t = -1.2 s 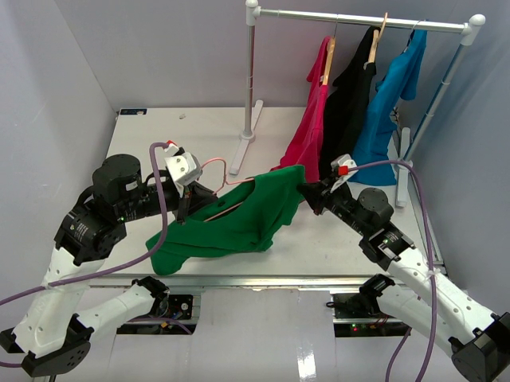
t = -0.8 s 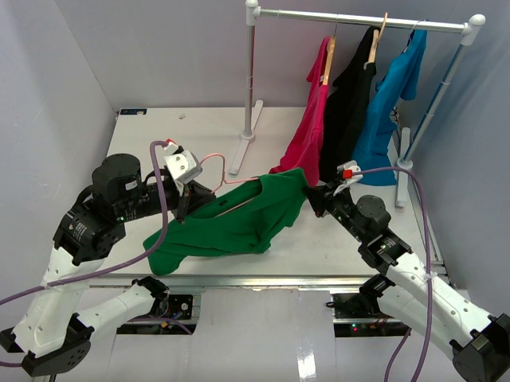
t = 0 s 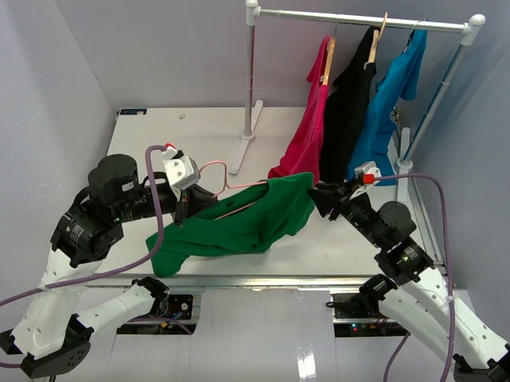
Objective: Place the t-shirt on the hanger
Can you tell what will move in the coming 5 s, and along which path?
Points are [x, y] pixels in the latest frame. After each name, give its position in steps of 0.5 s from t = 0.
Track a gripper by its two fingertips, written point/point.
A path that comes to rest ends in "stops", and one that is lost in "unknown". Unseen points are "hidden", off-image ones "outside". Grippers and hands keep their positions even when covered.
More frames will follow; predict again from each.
green t-shirt: [235, 224] [236, 225] [234, 227] [239, 232] [245, 236] [247, 239] [250, 238] [256, 231] [269, 219] [275, 200] [268, 169]
pink wire hanger: [233, 198] [235, 201] [235, 203] [239, 208] [242, 215] [243, 217] [246, 213] [251, 197] [266, 172] [286, 144] [285, 108]
robot's left gripper: [218, 199]/[218, 199] [219, 204]/[219, 204] [219, 203]/[219, 203] [227, 210]/[227, 210] [229, 218]/[229, 218] [230, 220]/[230, 220] [235, 211]/[235, 211] [231, 183]/[237, 198] [207, 156]/[230, 175] [210, 185]/[234, 191] [202, 183]/[227, 181]
robot's right gripper: [308, 189]/[315, 184] [304, 183]/[305, 183] [309, 185]/[310, 184] [316, 196]/[336, 167] [302, 236]/[302, 202] [293, 227]/[293, 197] [287, 216]/[287, 216] [292, 211]/[292, 210] [302, 200]/[303, 200] [307, 179]/[307, 179] [281, 149]/[281, 149]

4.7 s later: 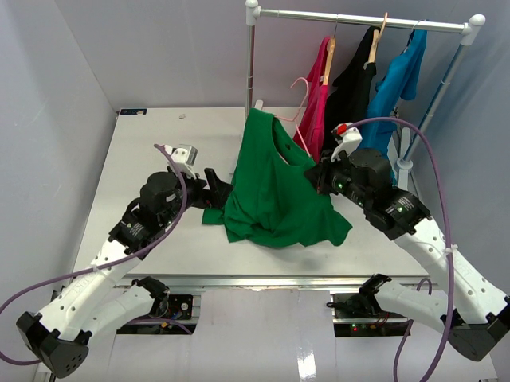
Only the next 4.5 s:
green t-shirt: [274, 189] [265, 159] [260, 136] [267, 133] [265, 131] [266, 131] [270, 130] [269, 133] stops
pink wire hanger: [289, 132] [283, 96] [278, 60] [291, 47] [286, 45] [284, 45] [294, 45] [289, 52] stops
robot's left gripper: [206, 181]/[231, 185] [198, 184]/[223, 183] [190, 189]/[214, 192] [190, 198]/[214, 202] [192, 208]/[214, 214] [195, 212]/[216, 219] [199, 214]/[220, 221] [206, 214]/[226, 222] [215, 205]/[232, 215] [228, 193]/[246, 198]
robot's right gripper: [305, 172]/[305, 172] [280, 138]/[280, 138] [273, 110]/[273, 110] [284, 93]/[284, 93] [279, 92]/[279, 92] [278, 88]/[278, 88] [288, 87]/[289, 87] [283, 94]/[283, 94] [264, 99]/[293, 98] [286, 139]/[314, 134]

